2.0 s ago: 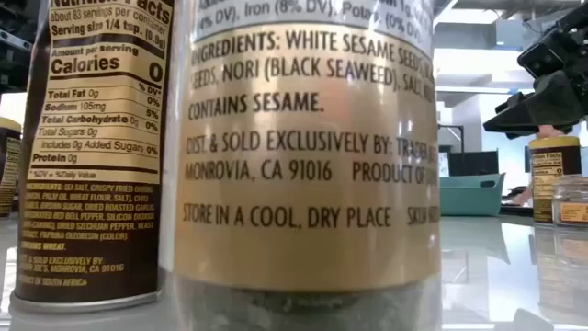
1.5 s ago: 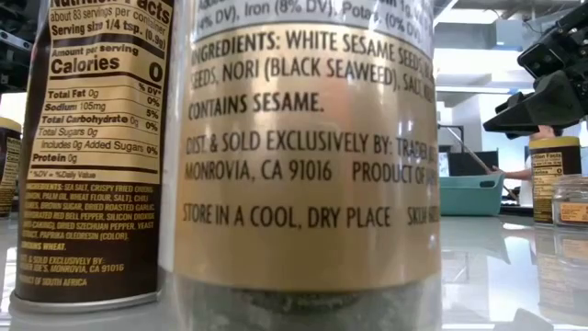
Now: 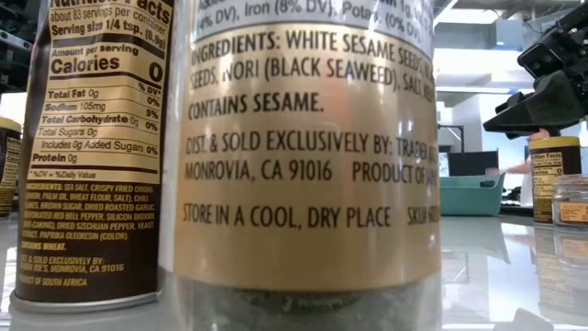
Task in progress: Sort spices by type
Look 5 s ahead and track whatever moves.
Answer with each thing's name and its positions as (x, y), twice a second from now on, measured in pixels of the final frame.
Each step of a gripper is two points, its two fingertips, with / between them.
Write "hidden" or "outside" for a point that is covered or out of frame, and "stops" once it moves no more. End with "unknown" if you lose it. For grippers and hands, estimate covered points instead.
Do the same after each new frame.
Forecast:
robot's right gripper: (497, 124)/(485, 130) (497, 124)/(485, 130) (497, 124)/(485, 130) (493, 115)/(481, 122) (478, 20)/(468, 32) (463, 5)/(459, 17) (506, 49)/(507, 55) (534, 55)/(532, 68) (547, 51)/(544, 74) (582, 68)/(575, 88) outside

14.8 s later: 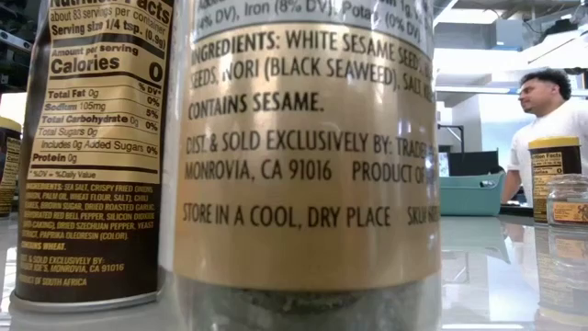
robot's right gripper: outside outside outside outside outside (399, 27)/(445, 66) outside/(336, 45) outside/(290, 26) (288, 66)/(309, 83) (288, 143)/(313, 149) (288, 163)/(315, 165)

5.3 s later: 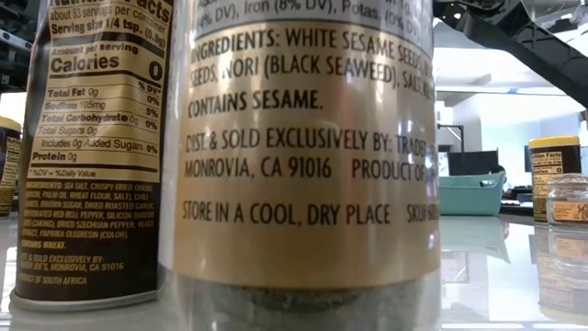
dark spice can with yellow lid: hidden hidden hidden hidden (438, 127) (452, 171) (458, 182) stops
robot's right gripper: (291, 164)/(317, 165) (296, 165)/(315, 166) (301, 152)/(319, 154) (360, 83)/(376, 84) (425, 111)/(445, 110) (438, 155)/(459, 153) (443, 166)/(464, 164) (444, 166)/(466, 165) (443, 165)/(465, 164) (442, 165)/(466, 164) (439, 162)/(468, 161)

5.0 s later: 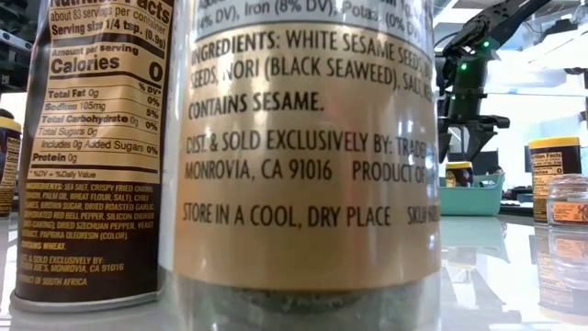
robot's left gripper: (132, 64)/(132, 64) (132, 64)/(132, 64) (132, 64)/(132, 64) (132, 63)/(132, 63) (135, 61)/(135, 61) (148, 71)/(148, 71) (155, 81)/(152, 74) (154, 96)/(139, 73) (156, 101)/(137, 62) (164, 53)/(155, 8) (151, 67)/(176, 40)
robot's right gripper: (439, 162)/(468, 161) (434, 123)/(464, 128) (403, 68)/(429, 91) (384, 61)/(409, 92) (382, 88)/(413, 117) (381, 90)/(412, 118) (375, 84)/(406, 115) (369, 89)/(401, 118) (369, 91)/(400, 118) stops

